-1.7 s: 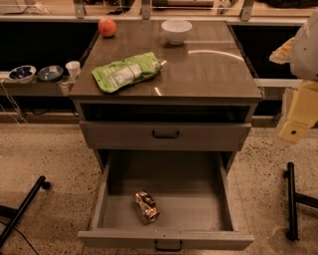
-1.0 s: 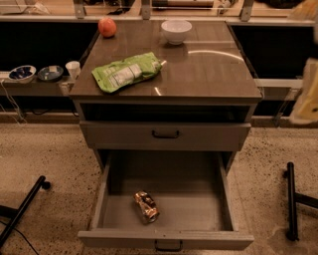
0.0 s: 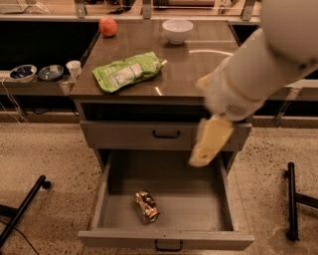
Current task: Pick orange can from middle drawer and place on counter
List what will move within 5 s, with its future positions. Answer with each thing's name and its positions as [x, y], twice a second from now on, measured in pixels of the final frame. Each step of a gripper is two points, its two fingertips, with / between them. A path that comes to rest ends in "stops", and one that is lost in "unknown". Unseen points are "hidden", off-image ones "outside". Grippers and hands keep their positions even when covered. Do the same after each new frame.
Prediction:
robot gripper with yellow fingers: [194, 164]/[197, 84] [174, 182]/[178, 107] [161, 194]/[169, 125] [152, 203]/[165, 139] [150, 206]/[165, 145] [170, 214]/[180, 158] [174, 219]/[184, 166] [169, 223]/[178, 171] [160, 225]/[169, 176] [152, 228]/[161, 181] [149, 230]/[160, 184]

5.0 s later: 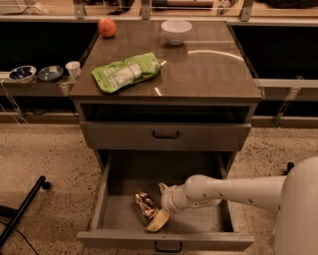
crushed orange can: [147, 208] [147, 208] [147, 208] [147, 208] [147, 208] [148, 205] [147, 204] [146, 203] [155, 191] [163, 182] [179, 171]
robot gripper with yellow fingers: [149, 230]/[160, 184] [147, 228]/[158, 184] [147, 227]/[158, 184] [147, 226]/[158, 185] [145, 223]/[155, 190] [147, 220]/[155, 193] [146, 217]/[153, 196] [145, 215]/[151, 195] [158, 205]/[160, 182] [170, 198]/[168, 172] [184, 186]/[182, 160]

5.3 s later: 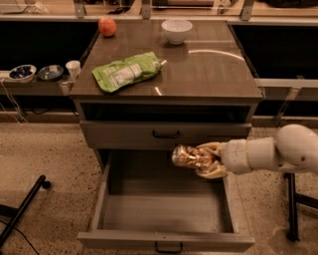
crushed orange can: [194, 158] [224, 121] [245, 77] [245, 67] [235, 61] [216, 60] [197, 58] [193, 68] [193, 70] [193, 73] [194, 73]
robot gripper with yellow fingers: [197, 173]/[197, 147] [227, 139]/[228, 110] [249, 96]/[253, 65] [248, 87]/[254, 55] [239, 80]/[243, 48] [223, 76]/[224, 47] [206, 72]/[205, 46] [202, 79]/[201, 57] [201, 82]/[200, 60] [201, 86]/[199, 61] [203, 91]/[201, 55]

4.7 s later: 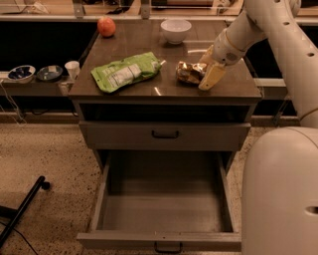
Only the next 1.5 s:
robot gripper with yellow fingers: [201, 88]/[199, 60] [205, 93]/[202, 52] [210, 90]/[207, 42] [214, 85]/[211, 35]

